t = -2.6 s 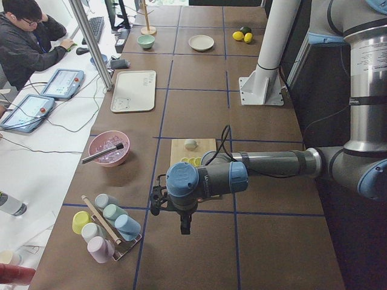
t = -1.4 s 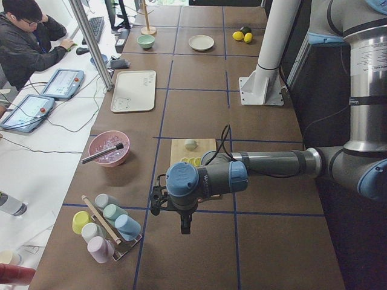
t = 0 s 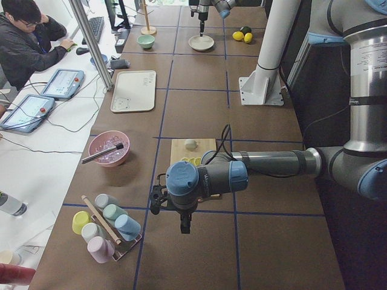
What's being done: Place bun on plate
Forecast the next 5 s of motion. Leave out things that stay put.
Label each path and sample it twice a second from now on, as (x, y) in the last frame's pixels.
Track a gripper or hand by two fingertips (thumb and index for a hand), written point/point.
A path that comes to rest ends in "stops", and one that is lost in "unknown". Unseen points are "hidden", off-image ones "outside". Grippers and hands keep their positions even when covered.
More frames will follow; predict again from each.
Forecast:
cream round plate: (201, 42) (202, 43) (203, 44) (200, 58) (196, 72) (193, 87) stops
robot's left gripper: (187, 227)/(188, 202) (187, 227)/(188, 202) (187, 227)/(188, 202) (187, 227)/(188, 203) (187, 227)/(188, 203) (187, 227)/(188, 203) (188, 227)/(188, 203) (187, 226)/(188, 202) (184, 222)/(185, 198) (172, 213)/(177, 190) (167, 206)/(175, 184)
robot's right gripper: (201, 36)/(201, 32) (203, 39)/(203, 36) (202, 39)/(202, 38) (194, 44)/(194, 44) (191, 62)/(191, 61) (194, 77)/(194, 77) (195, 80)/(195, 80) (192, 77)/(193, 76) (180, 61)/(182, 55) (172, 36)/(172, 29) (179, 13)/(176, 7)

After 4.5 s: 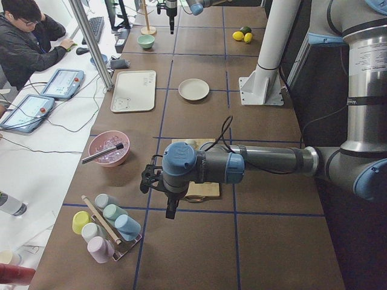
small white bun: (191, 144) (191, 144) (191, 144) (191, 144) (191, 144) (191, 144) (191, 144) (191, 144) (190, 131) (189, 116) (188, 101)
hand on the left: (41, 20)/(40, 15) (43, 23)/(44, 20) (45, 26)/(48, 24) (47, 28)/(52, 28) (50, 29)/(54, 31) (50, 28)/(55, 31) (47, 27)/(53, 29) (43, 26)/(48, 27) (39, 26)/(43, 27) (35, 27)/(39, 26) (30, 27)/(34, 26)
robot's left gripper: (172, 213)/(177, 189) (167, 205)/(175, 184) (172, 179)/(179, 161) (187, 151)/(188, 136) (189, 143)/(190, 130) (186, 151)/(187, 138) (187, 152)/(188, 139) (189, 151)/(190, 141) (192, 147)/(193, 141) (192, 130)/(193, 127) (188, 106)/(188, 103)
robot's right gripper: (172, 34)/(172, 27) (180, 12)/(177, 5) (193, 3)/outside stops

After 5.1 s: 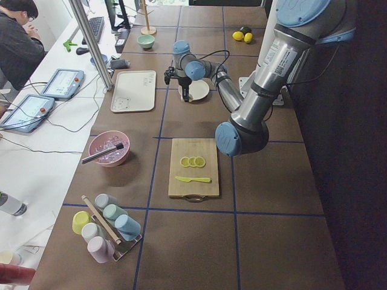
small white bun: (188, 98) (191, 91) (193, 87) stops
robot's left gripper: (187, 102)/(188, 99) (189, 91)/(189, 88) (194, 90)/(194, 87) (195, 91)/(195, 86) (194, 90)/(194, 81) (190, 95)/(191, 86) (176, 121)/(182, 110) (159, 162)/(166, 146) (164, 208)/(172, 187) (171, 222)/(177, 199) (169, 221)/(174, 199)

